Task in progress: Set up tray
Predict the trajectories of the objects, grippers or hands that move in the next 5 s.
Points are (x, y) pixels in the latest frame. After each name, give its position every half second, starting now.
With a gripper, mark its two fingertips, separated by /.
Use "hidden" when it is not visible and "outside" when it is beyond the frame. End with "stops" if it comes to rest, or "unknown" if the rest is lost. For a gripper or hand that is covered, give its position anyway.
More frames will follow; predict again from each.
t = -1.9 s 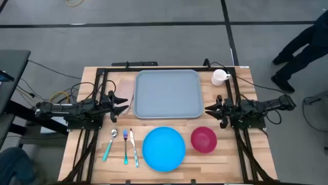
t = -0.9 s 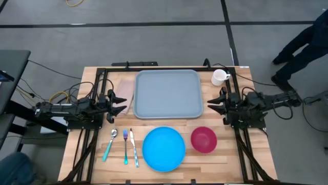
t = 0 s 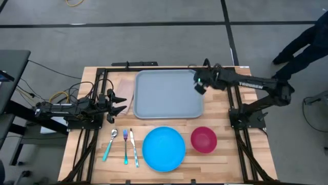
white mug: hidden (220, 78) (220, 78) (220, 77) (215, 75) (202, 69) (194, 75) (191, 75) (190, 75) (188, 77) (188, 78)
robot's right gripper: (204, 78)/(206, 75) (214, 72)/(217, 70) (214, 77)/(217, 75) (214, 79)/(215, 77) (215, 78)/(215, 78) (200, 72)/(200, 72) (191, 78)/(191, 78) (187, 76)/(187, 76) (188, 76)/(188, 76) (187, 77)/(188, 75) (185, 79)/(186, 77)

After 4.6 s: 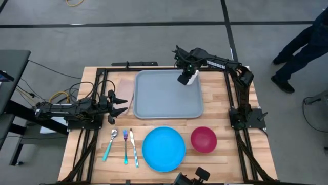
blue plate: (163, 149) (163, 149) (163, 149) (163, 149) (163, 149) (163, 149) (164, 150) (164, 152) (165, 153) (163, 142) (161, 118)
robot's right gripper: (187, 77)/(188, 76) (185, 78)/(186, 77) (176, 91)/(177, 88) (175, 117)/(176, 115) (176, 128)/(178, 125) (175, 134)/(178, 130) (176, 132)/(178, 129) (175, 138)/(177, 135) (175, 137)/(175, 137) (171, 126)/(171, 126) (170, 103)/(170, 103)

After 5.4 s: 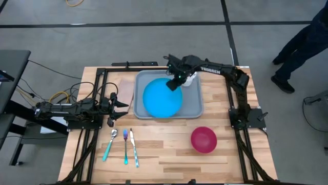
blue plate: (162, 98) (163, 97) (161, 97) (161, 97) (161, 97) (161, 97) (164, 96) (170, 95) (174, 96) (179, 95) (181, 95)
robot's right gripper: (176, 86)/(176, 86) (176, 85)/(176, 85) (171, 84)/(172, 83) (168, 95)/(168, 93) (171, 107)/(170, 105) (171, 111)/(170, 109) (171, 112)/(170, 110) (173, 111)/(173, 111) (176, 115)/(176, 115) (180, 115)/(180, 115) (180, 112)/(180, 112)

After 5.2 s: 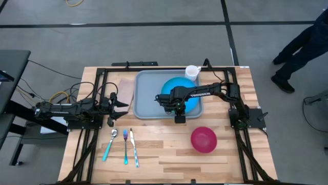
robot's left gripper: (129, 105)/(128, 112) (129, 105)/(128, 112) (129, 105)/(128, 112) (129, 105)/(128, 112) (129, 105)/(128, 112) (130, 108)/(130, 114) (137, 113)/(136, 119) (155, 122)/(154, 129) (169, 126)/(168, 133) (176, 128)/(174, 135) (175, 128)/(173, 135)
robot's right gripper: (180, 113)/(180, 113) (180, 115)/(180, 115) (179, 114)/(179, 110) (186, 111)/(186, 107) (195, 127)/(196, 123) (200, 144)/(201, 140) (206, 146)/(208, 142) (213, 148)/(215, 143) (213, 151)/(214, 147) (221, 149)/(221, 144) (220, 148)/(221, 143)

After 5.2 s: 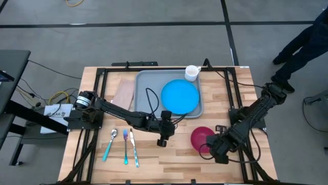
magenta bowl: (203, 140) (203, 140) (203, 139) (203, 136) (199, 128) (191, 114) (186, 101) (183, 94) (181, 93) stops
robot's left gripper: (175, 127)/(174, 134) (179, 127)/(178, 135) (179, 128)/(178, 135) (179, 128)/(178, 135) (181, 128)/(181, 135) (178, 120)/(177, 127) (169, 111)/(169, 118) (154, 105)/(154, 113) (149, 105)/(149, 112) stops
robot's right gripper: (216, 149)/(216, 145) (216, 153)/(215, 148) (214, 153)/(212, 148) (210, 149)/(210, 149) (203, 142)/(203, 142) (195, 128)/(195, 128) (187, 112)/(187, 112) (185, 104)/(185, 104) (183, 105)/(183, 105) stops

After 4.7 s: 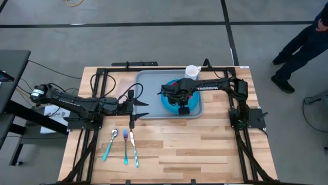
robot's left gripper: (149, 105)/(149, 112) (149, 105)/(149, 112) (149, 106)/(149, 113) (149, 107)/(149, 115) (146, 109)/(145, 116) (134, 110)/(133, 117) (133, 111)/(132, 118) (133, 110)/(133, 116) (125, 105)/(127, 111) (124, 108)/(127, 114) (124, 110)/(127, 115)
robot's right gripper: (182, 103)/(182, 103) (182, 104)/(182, 102) (181, 101)/(181, 99) (189, 112)/(189, 109) (198, 125)/(198, 123) (199, 128)/(199, 125) (199, 130)/(198, 128) (198, 131)/(198, 128) (196, 129)/(196, 126) (186, 128)/(185, 126) (183, 129)/(183, 126)

